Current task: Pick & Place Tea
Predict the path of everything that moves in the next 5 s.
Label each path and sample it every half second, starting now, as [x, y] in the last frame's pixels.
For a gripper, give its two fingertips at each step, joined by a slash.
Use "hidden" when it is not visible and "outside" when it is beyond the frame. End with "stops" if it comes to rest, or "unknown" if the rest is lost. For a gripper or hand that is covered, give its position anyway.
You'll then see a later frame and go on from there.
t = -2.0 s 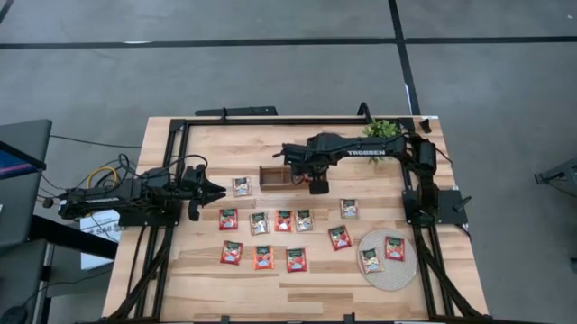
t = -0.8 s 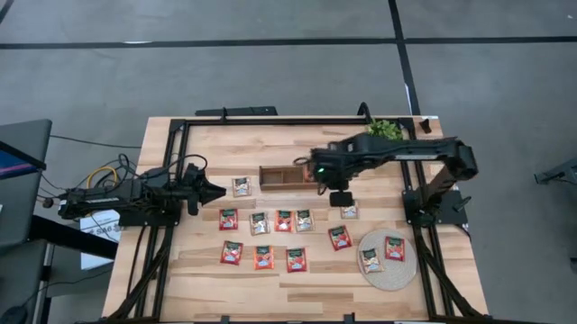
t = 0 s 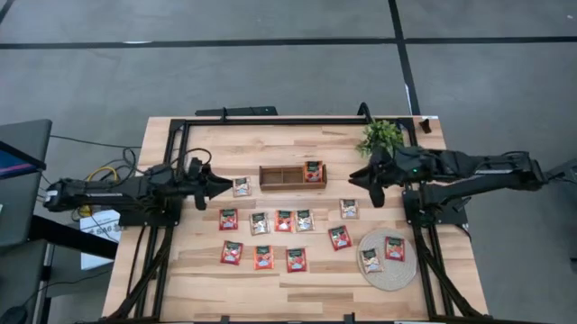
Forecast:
robot's left gripper: [234, 182]/[234, 185] [249, 202]/[250, 206] [247, 230]/[247, 234] [260, 243]/[260, 247] [263, 243]/[264, 248] [258, 241]/[259, 246] [257, 240]/[258, 245] [258, 241]/[259, 246] stops
robot's right gripper: [348, 181]/[349, 178] [346, 185]/[346, 181] [341, 189]/[342, 185] [341, 190]/[342, 186] [342, 197]/[342, 193] [343, 202]/[343, 198] stops

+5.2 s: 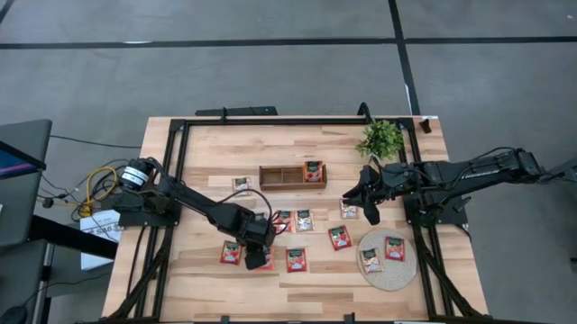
orange tea bag: [263, 258] [263, 258] [265, 254] [266, 253] [268, 253] [269, 251] [274, 242] [284, 227] stops
robot's left gripper: [258, 245]/[260, 250] [259, 246]/[260, 251] [258, 248]/[259, 248] [260, 245]/[260, 245] [261, 245]/[261, 245] [262, 243]/[262, 243] [269, 239]/[269, 239] [283, 221]/[283, 221] [286, 215]/[286, 215] [274, 216]/[274, 216] [234, 225]/[234, 225]
robot's right gripper: [343, 202]/[343, 198] [343, 202]/[343, 198] [343, 202]/[343, 198] [343, 202]/[343, 198] [343, 202]/[343, 198] [343, 202]/[343, 198] [338, 203]/[338, 199] [325, 218]/[323, 211] [321, 220]/[318, 209] [317, 224]/[315, 214] [298, 222]/[296, 212]

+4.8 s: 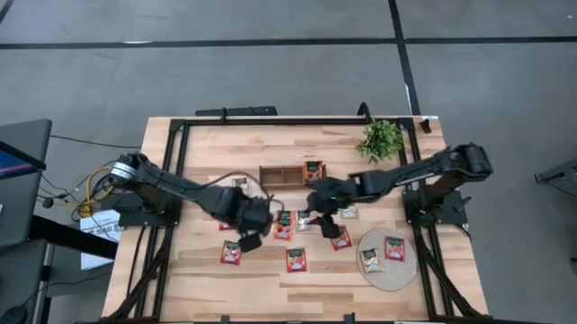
orange tea bag: [283, 226] [283, 226] [283, 226] [283, 226] [283, 226] [283, 227] [282, 225] [296, 199] [308, 177] stops
robot's left gripper: [247, 222]/[247, 222] [220, 229]/[220, 229] [210, 222]/[210, 222] [210, 220]/[210, 220] [212, 220]/[212, 220] [213, 221]/[213, 221] [213, 222]/[213, 222] stops
robot's right gripper: [306, 224]/[304, 214] [292, 224]/[290, 214] [288, 222]/[288, 213] [289, 225]/[289, 217] [290, 223]/[290, 220] [290, 221]/[290, 221] [290, 220]/[290, 220] [300, 196]/[300, 196] [317, 165]/[317, 165] [319, 164]/[319, 164] [321, 169]/[321, 169]

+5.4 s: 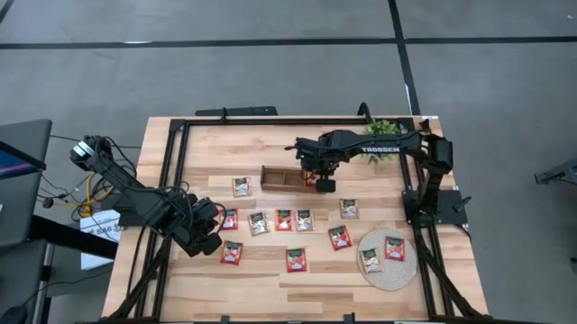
robot's right gripper: [322, 170]/[322, 170] [321, 171]/[321, 171] [321, 175]/[321, 175] [324, 179]/[325, 172] [322, 206]/[322, 199] [303, 229]/[302, 225] [294, 222]/[293, 218] [285, 214]/[284, 210] [287, 215]/[287, 209] stops

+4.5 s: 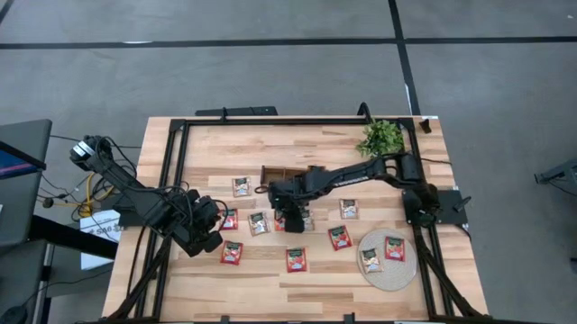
orange tea bag: [282, 221] [282, 221] [281, 221] [281, 221] [280, 221] [280, 222] [281, 221] [282, 220] [288, 212] [302, 191] [312, 178]
robot's right gripper: [288, 217]/[288, 209] [289, 217]/[290, 210] [290, 219]/[290, 215] [291, 216]/[291, 216] [287, 215]/[287, 214] [287, 217]/[288, 211] [291, 216]/[292, 211] [293, 215]/[293, 214] [294, 213]/[294, 213] [313, 184]/[313, 184] [323, 162]/[323, 162]

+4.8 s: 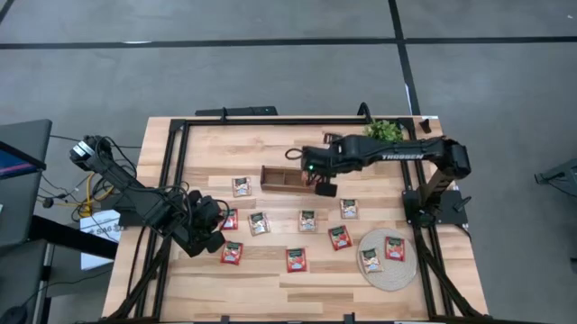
robot's right gripper: [321, 166]/[321, 166] [325, 165]/[325, 165] [326, 171]/[326, 171] [326, 175]/[326, 175] [325, 175]/[325, 175] [322, 180]/[322, 175] [346, 186]/[346, 179] [371, 206]/[372, 200] [392, 237]/[392, 230] [395, 246]/[396, 240] [394, 242]/[395, 236]

